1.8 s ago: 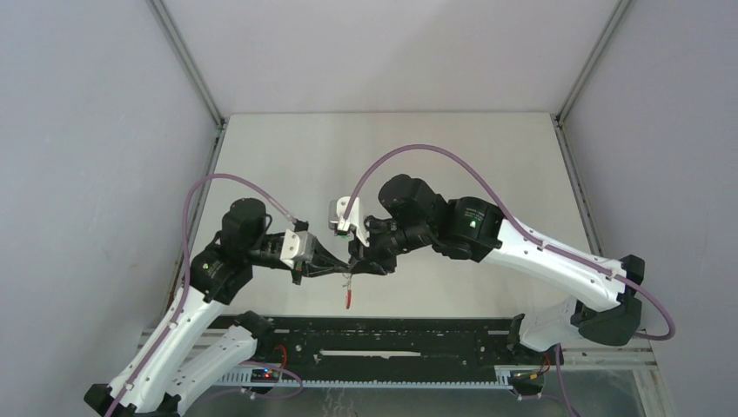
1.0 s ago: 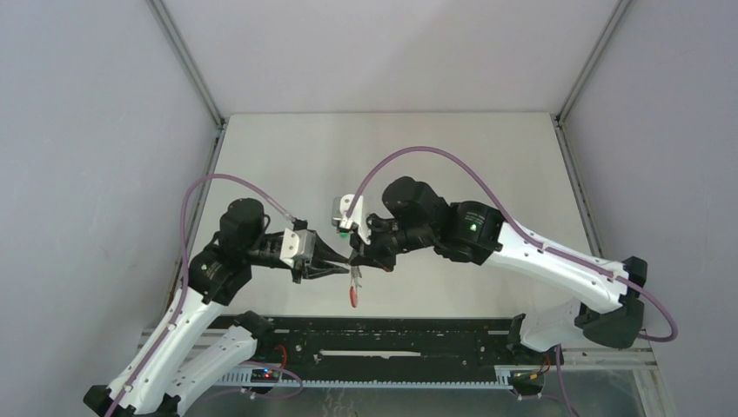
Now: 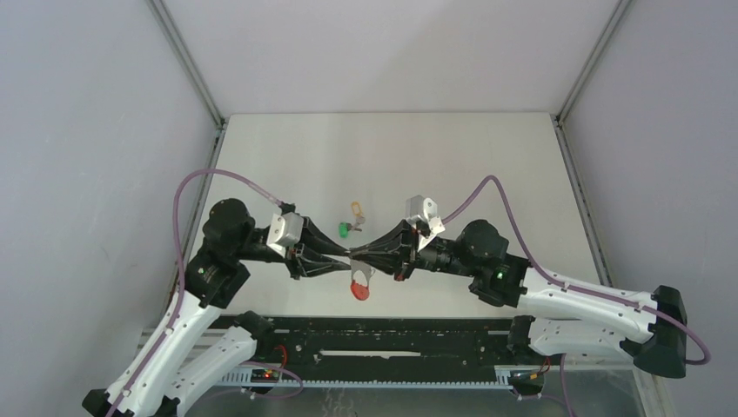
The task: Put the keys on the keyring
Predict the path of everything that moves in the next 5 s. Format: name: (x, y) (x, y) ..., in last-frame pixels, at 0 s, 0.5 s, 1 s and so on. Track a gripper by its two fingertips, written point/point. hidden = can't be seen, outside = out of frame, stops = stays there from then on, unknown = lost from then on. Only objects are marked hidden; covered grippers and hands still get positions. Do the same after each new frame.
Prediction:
robot's right gripper: (350, 253)/(350, 253) (344, 255)/(344, 255) (353, 252)/(356, 232) (348, 260)/(348, 249) (346, 259)/(346, 252) (347, 252)/(347, 252) (362, 246)/(362, 246) (355, 247)/(355, 247) (347, 250)/(347, 250) stops

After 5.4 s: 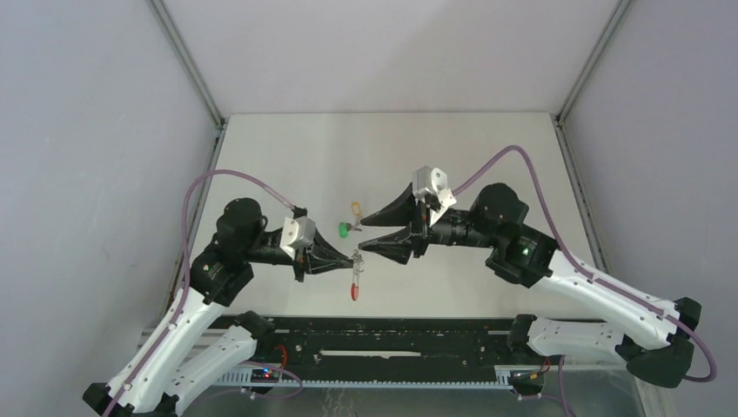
robot's right gripper: (359, 244)/(360, 222) (354, 263)/(353, 252) (351, 262)/(350, 254) (350, 258)/(350, 258) (356, 252)/(356, 252) (359, 254)/(359, 254) (353, 254)/(353, 254) (352, 257)/(352, 257) (359, 264)/(359, 250) (369, 263)/(370, 247) (358, 270)/(359, 255)

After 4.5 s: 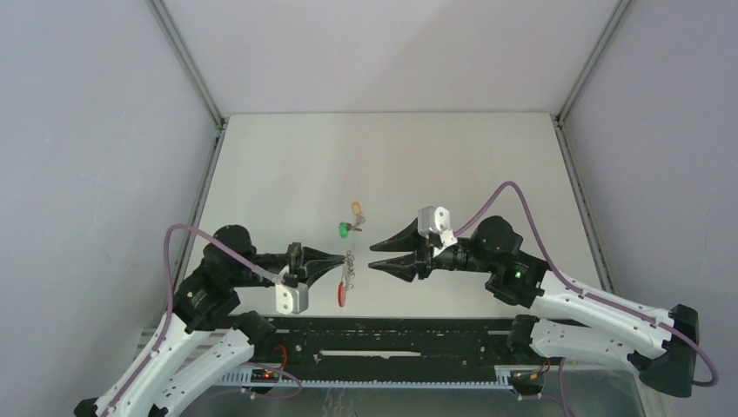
metal keyring with red handle: (346, 278) (347, 277) (348, 276) (330, 239) (325, 255) (320, 260) (321, 260) (321, 262) (321, 265) (323, 268) (325, 270)
key with green tag: (348, 229) (348, 229) (348, 229) (348, 229) (348, 229) (348, 229) (348, 229) (348, 231) (348, 234) (366, 249) (383, 263)
robot's left gripper: (346, 260)/(346, 260) (343, 263)/(343, 263) (345, 264)/(345, 264) (323, 229)/(323, 229) (312, 238)/(312, 238) (311, 248)/(311, 248) (312, 251)/(312, 251) (313, 254)/(313, 254) (314, 256)/(314, 256) (317, 258)/(317, 258) (318, 259)/(318, 259)
robot's right gripper: (369, 263)/(370, 247) (358, 271)/(358, 255) (353, 266)/(355, 248) (369, 217)/(383, 204) (367, 221)/(376, 212) (352, 217)/(360, 209) (338, 224)/(346, 215) (343, 222)/(347, 217) (343, 220)/(343, 220) (365, 240)/(365, 240) (388, 270)/(388, 270)

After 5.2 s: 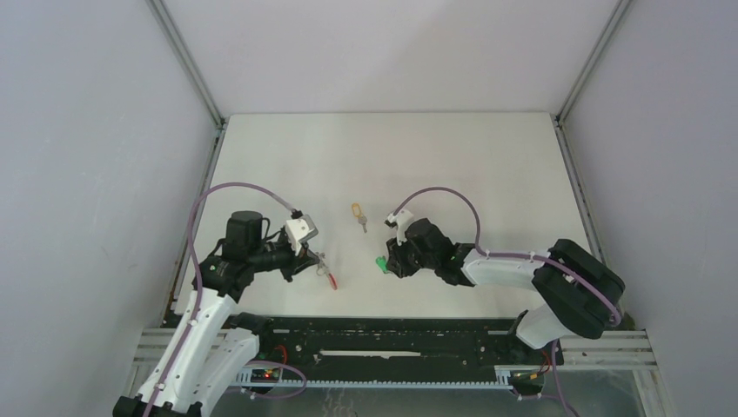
metal keyring with red handle: (325, 270) (326, 270) (326, 270) (327, 271) (327, 271) (327, 270) (332, 268) (337, 267) (344, 267) (348, 267) (350, 264)
key with green tag: (384, 266) (384, 266) (384, 266) (384, 266) (384, 266) (384, 266) (378, 271) (372, 277) (362, 274) (354, 262) (350, 258)
robot's left gripper: (319, 259)/(319, 259) (320, 259)/(320, 259) (320, 258)/(320, 258) (320, 259)/(320, 259) (320, 259)/(320, 259) (320, 259)/(320, 259) (320, 259)/(320, 259) (325, 257)/(325, 257) (336, 257)/(336, 257) (342, 256)/(342, 256) (344, 250)/(344, 250)
robot's right gripper: (387, 266)/(393, 261) (384, 273)/(407, 258) (391, 271)/(411, 260) (388, 275)/(401, 266) (391, 271)/(394, 269) (390, 268)/(393, 266) (391, 269)/(391, 269) (381, 265)/(381, 265) (354, 266)/(354, 266) (355, 256)/(355, 256) (352, 254)/(352, 254)

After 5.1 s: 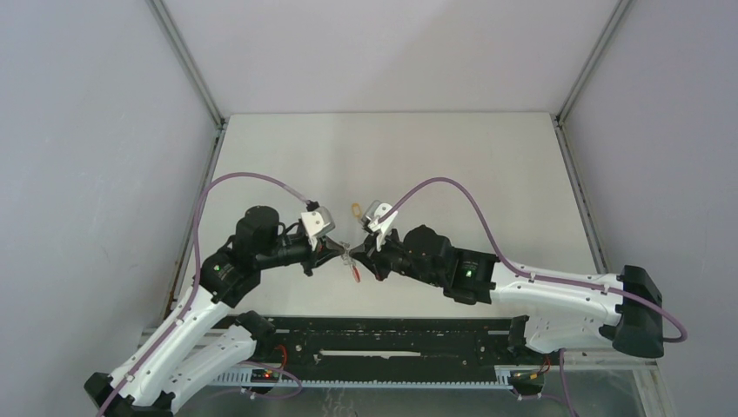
key with green tag: (349, 257) (348, 255) (348, 255) (348, 256) (347, 256) (347, 256) (345, 256) (344, 260) (354, 258) (380, 238) (359, 255)
robot's right gripper: (351, 252)/(351, 252) (348, 249)/(348, 249) (347, 249)/(347, 249) (347, 249)/(347, 249) (346, 249)/(346, 249) (347, 249)/(347, 249) (347, 243)/(347, 243) (347, 243)/(347, 243) (357, 246)/(357, 246) (381, 231)/(381, 231) (361, 251)/(361, 251)

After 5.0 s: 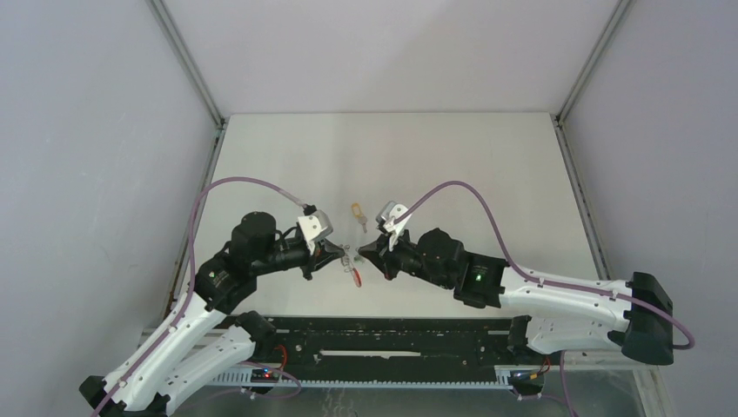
robot's right gripper: (360, 250)/(360, 250) (349, 250)/(349, 250) (345, 250)/(345, 250) (348, 247)/(348, 247) (348, 245)/(348, 245) (351, 241)/(351, 241) (351, 238)/(351, 238) (351, 237)/(351, 237) (356, 234)/(357, 233) (372, 241)/(381, 221) (366, 256)/(367, 228)

